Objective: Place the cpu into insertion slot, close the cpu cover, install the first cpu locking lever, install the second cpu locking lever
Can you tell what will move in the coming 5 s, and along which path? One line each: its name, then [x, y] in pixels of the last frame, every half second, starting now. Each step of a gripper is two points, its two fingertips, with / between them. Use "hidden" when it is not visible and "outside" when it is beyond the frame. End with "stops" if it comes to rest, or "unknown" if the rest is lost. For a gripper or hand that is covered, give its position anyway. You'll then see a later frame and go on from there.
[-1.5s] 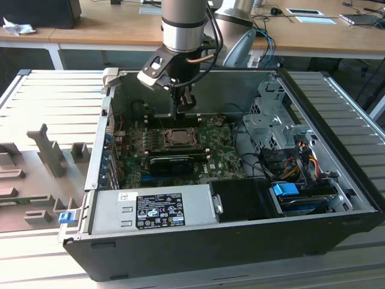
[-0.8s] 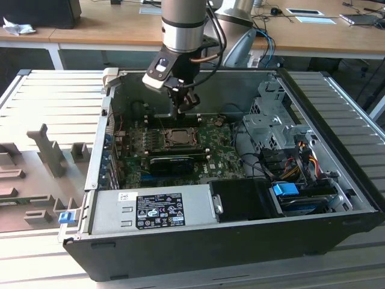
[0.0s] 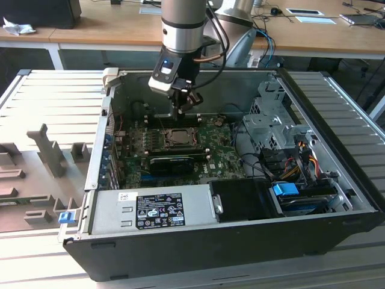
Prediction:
gripper: [179, 124]/[179, 124] [179, 124]/[179, 124] [179, 124]/[179, 124] [179, 124]/[179, 124] [179, 124]/[179, 124] [180, 125]/[179, 125] [180, 125]/[179, 125] [177, 125]/[177, 125] [175, 126]/[175, 126] [175, 126]/[174, 126] [172, 126]/[171, 126]

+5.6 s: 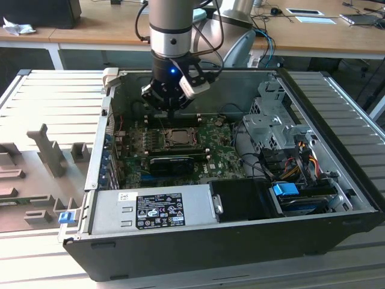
metal cpu locking lever: [162, 124] [162, 124] [162, 124] [162, 124] [162, 124] [162, 124] [162, 124] [162, 124] [162, 124] [162, 124] [172, 122]
gripper: [170, 126]/[170, 126] [169, 126]/[169, 126] [169, 126]/[169, 127] [169, 127]/[168, 127] [165, 127]/[164, 127] [159, 127]/[159, 127] [154, 126]/[154, 126] [151, 122]/[151, 122] [151, 121]/[151, 121] [154, 120]/[153, 120] [167, 120]/[166, 120]

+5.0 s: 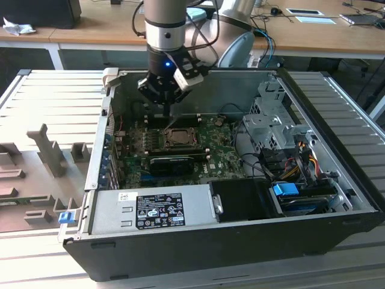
gripper: [167, 120]/[166, 120] [177, 119]/[177, 119] [178, 121]/[178, 121] [178, 123]/[178, 123] [180, 124]/[180, 124] [180, 123]/[179, 123] [180, 124]/[180, 124] [183, 124]/[183, 124] [183, 125]/[183, 125] stops

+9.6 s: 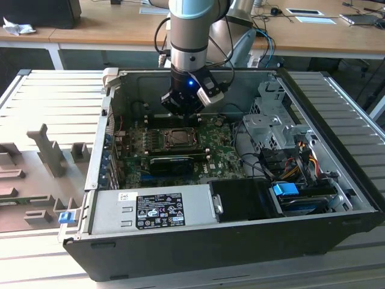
gripper: [186, 128]/[185, 128] [186, 129]/[185, 129] [186, 129]/[186, 130] [186, 129]/[186, 129] [186, 125]/[186, 125] [186, 125]/[186, 125] [187, 129]/[187, 129] [187, 128]/[187, 128] [188, 126]/[188, 126] [189, 130]/[188, 130] [190, 136]/[189, 136]

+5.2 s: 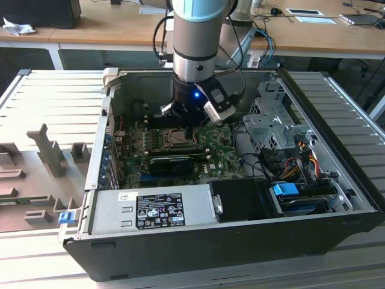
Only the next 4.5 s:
gripper: [190, 141]/[189, 141] [186, 144]/[186, 144] [175, 146]/[175, 146] [174, 149]/[174, 149] [173, 151]/[172, 151] [171, 150]/[171, 150] [169, 152]/[169, 152] [167, 152]/[167, 152] stops

